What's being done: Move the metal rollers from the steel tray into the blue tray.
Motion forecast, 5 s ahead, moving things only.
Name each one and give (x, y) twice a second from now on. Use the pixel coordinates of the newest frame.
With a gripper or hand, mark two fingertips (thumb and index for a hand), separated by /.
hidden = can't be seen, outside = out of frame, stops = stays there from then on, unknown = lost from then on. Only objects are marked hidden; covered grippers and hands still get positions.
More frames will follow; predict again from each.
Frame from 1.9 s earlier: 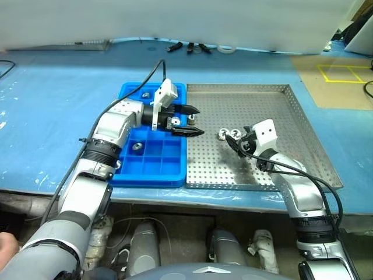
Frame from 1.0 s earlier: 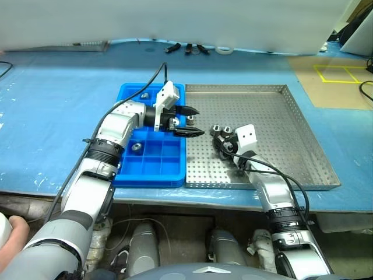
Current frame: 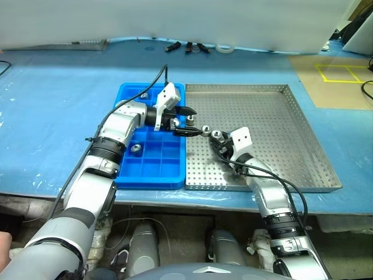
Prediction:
metal roller: (206, 131) (210, 129) (213, 108) (210, 112) (207, 115) (206, 117) (204, 118) (200, 115) (191, 108) (181, 101) (168, 111)
metal roller: (216, 136) (221, 134) (228, 114) (226, 116) (223, 118) (221, 120) (219, 119) (219, 118) (231, 119) (242, 120) (213, 128)
left gripper: (203, 132)/(197, 113) (202, 135)/(196, 116) (205, 123)/(199, 111) (211, 118)/(204, 111) (217, 114)/(209, 110) (219, 113)/(211, 111) (216, 113)/(209, 111) (213, 109)/(206, 107) (203, 104)/(198, 100) (194, 98)/(190, 93) (179, 109)/(176, 103)
right gripper: (210, 138)/(223, 132) (215, 135)/(228, 130) (220, 116)/(235, 109) (218, 118)/(233, 111) (215, 120)/(230, 113) (213, 122)/(227, 114) (212, 122)/(225, 114) (212, 121)/(226, 112) (223, 121)/(236, 115) (234, 121)/(246, 117) (205, 130)/(219, 124)

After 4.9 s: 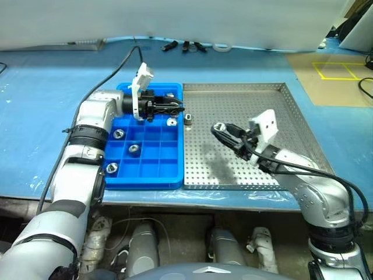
metal roller: (174, 111) (146, 114) (143, 121) (147, 117) (156, 111) (152, 114) (148, 117) (150, 127) (155, 135) (153, 135) (159, 134)
metal roller: (219, 128) (188, 129) (181, 146) (178, 148) (176, 149) (174, 149) (171, 149) (171, 149) (170, 149) (169, 150) (173, 149)
metal roller: (188, 120) (194, 119) (196, 120) (196, 120) (196, 120) (193, 119) (190, 119) (189, 119) (189, 120) (188, 120) (192, 120)
left gripper: (185, 108)/(182, 103) (154, 110)/(150, 104) (153, 116)/(149, 112) (157, 112)/(152, 108) (166, 106)/(162, 103) (161, 110)/(157, 106) (157, 115)/(152, 110) (158, 123)/(153, 117) (163, 128)/(156, 120) (170, 107)/(164, 99) (155, 102)/(147, 94)
right gripper: (211, 129)/(225, 124) (184, 132)/(194, 124) (177, 149)/(187, 140) (181, 141)/(191, 130) (189, 132)/(201, 123) (194, 133)/(207, 124) (199, 133)/(214, 126) (200, 136)/(215, 129) (201, 138)/(215, 131) (199, 115)/(214, 109) (192, 110)/(202, 105)

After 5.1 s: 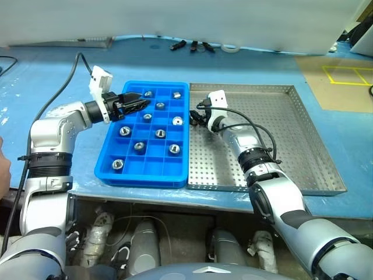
metal roller: (194, 120) (191, 120) (189, 120) (187, 120) (187, 118) (188, 116) (189, 113) (189, 111) stops
left gripper: (150, 101)/(142, 94) (150, 102)/(142, 95) (153, 105)/(145, 98) (156, 108)/(147, 101) (157, 109)/(149, 102) (158, 109)/(150, 103) (159, 110)/(152, 103) (160, 109)/(155, 104) (161, 110)/(158, 104) stops
right gripper: (190, 111)/(199, 106) (188, 113)/(198, 108) (186, 115)/(196, 110) (183, 117)/(195, 112) (184, 117)/(194, 113) (187, 117)/(194, 114) (189, 117)/(194, 114) (189, 110)/(197, 106) (184, 108)/(194, 103) (182, 107)/(191, 103) (183, 109)/(189, 104)
human hand: (1, 138)/(8, 162) (1, 172)/(4, 186) (1, 168)/(7, 177) (2, 165)/(10, 169) (1, 167)/(10, 171) (1, 172)/(8, 177) (0, 177)/(6, 183) (3, 141)/(9, 157) (2, 131)/(11, 136) (1, 135)/(13, 138) (10, 136)/(21, 139)

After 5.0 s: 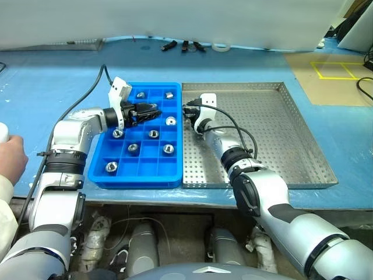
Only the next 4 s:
metal roller: (153, 135) (156, 134) (156, 134) (157, 134) (162, 133) (164, 132) (166, 131) (168, 131) (170, 131)
metal roller: (168, 149) (171, 149) (171, 149) (171, 149) (175, 149) (178, 148) (180, 147) stops
metal roller: (187, 110) (199, 104) (208, 118) (169, 136) (155, 151) (153, 161) (158, 162) (161, 161) (162, 161)
left gripper: (161, 112)/(157, 106) (163, 112)/(160, 106) (166, 129)/(161, 118) (150, 145)/(146, 133) (137, 143)/(130, 133) (135, 143)/(127, 133) (141, 129)/(133, 119) (161, 125)/(152, 115) (177, 125)/(169, 115)
right gripper: (183, 109)/(189, 104) (196, 107)/(199, 98) (209, 119)/(214, 115) (170, 136)/(174, 131) (156, 151)/(161, 145) (152, 158)/(157, 153) (163, 141)/(170, 134) (196, 124)/(205, 119) (226, 116)/(237, 113)

